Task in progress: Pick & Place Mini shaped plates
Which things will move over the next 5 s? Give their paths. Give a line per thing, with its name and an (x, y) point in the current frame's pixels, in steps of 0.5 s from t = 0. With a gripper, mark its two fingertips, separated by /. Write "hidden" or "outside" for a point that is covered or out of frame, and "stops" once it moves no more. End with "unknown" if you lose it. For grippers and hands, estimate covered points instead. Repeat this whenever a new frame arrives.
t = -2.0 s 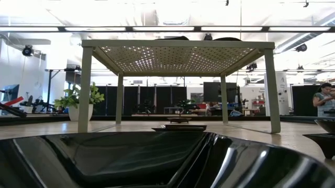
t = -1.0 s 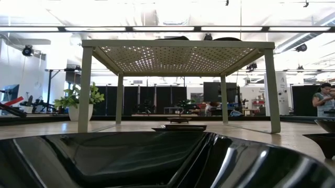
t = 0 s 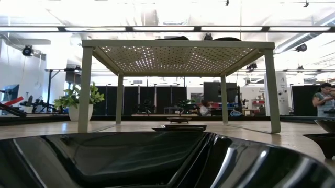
black square mini dish: hidden hidden hidden (320, 2) (267, 3) (200, 5) (175, 22) (173, 28) (173, 30) (172, 36) (172, 41)
robot's right gripper: outside outside outside outside outside outside (179, 22)/(179, 22) (177, 27)/(177, 27) (177, 28)/(177, 28) (178, 24)/(178, 28) outside

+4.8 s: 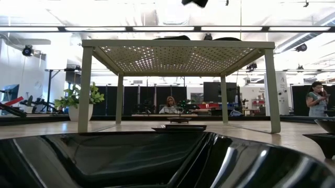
robot's left gripper: outside outside outside (27, 12)/(6, 4) (85, 42)/(72, 42) (132, 83)/(125, 88) (152, 104)/(145, 111) (154, 103)/(149, 109) (156, 126)/(151, 135) (162, 121)/(158, 130) (159, 130)/(156, 136)
robot's right gripper: outside/(184, 1) outside outside outside outside stops

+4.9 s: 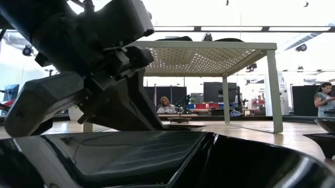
black square mini dish: (178, 134) (175, 134) (185, 117) (197, 99) (196, 68) (191, 29) hidden hidden (129, 1) (127, 6) (125, 23)
robot's left gripper: (159, 130)/(155, 137) (161, 130)/(160, 130) (169, 117)/(169, 117) (180, 92)/(180, 92) (183, 53)/(183, 53) outside outside outside outside outside (113, 15)/(113, 15)

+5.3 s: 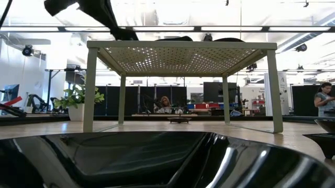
black square mini dish: (125, 37) (120, 42) (121, 43) (121, 43) hidden hidden hidden hidden hidden hidden hidden
robot's left gripper: (115, 28)/(115, 28) (115, 34)/(115, 34) (118, 36)/(118, 36) (120, 34)/(117, 37) (122, 33)/(120, 35) (128, 31)/(128, 31) (129, 23)/(129, 23) outside outside outside outside

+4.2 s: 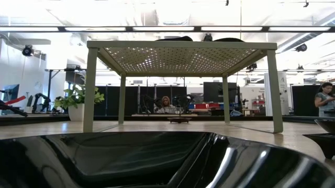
black rounded mini dish: (329, 126) (329, 126) (329, 126) (329, 126) (329, 126) (329, 126) (329, 125) (328, 112) (321, 56) (280, 25) (245, 1)
robot's right gripper: outside (334, 6)/(334, 6) outside outside outside outside outside outside outside outside outside

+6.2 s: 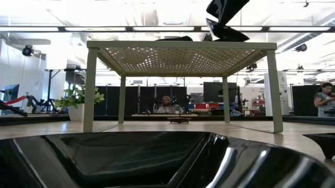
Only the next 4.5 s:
black rounded mini dish: (227, 31) (231, 36) (233, 40) (231, 41) stops
robot's right gripper: (222, 26)/(222, 26) (219, 30)/(219, 30) (219, 31)/(216, 33) (220, 13)/(219, 14) outside outside outside outside outside outside

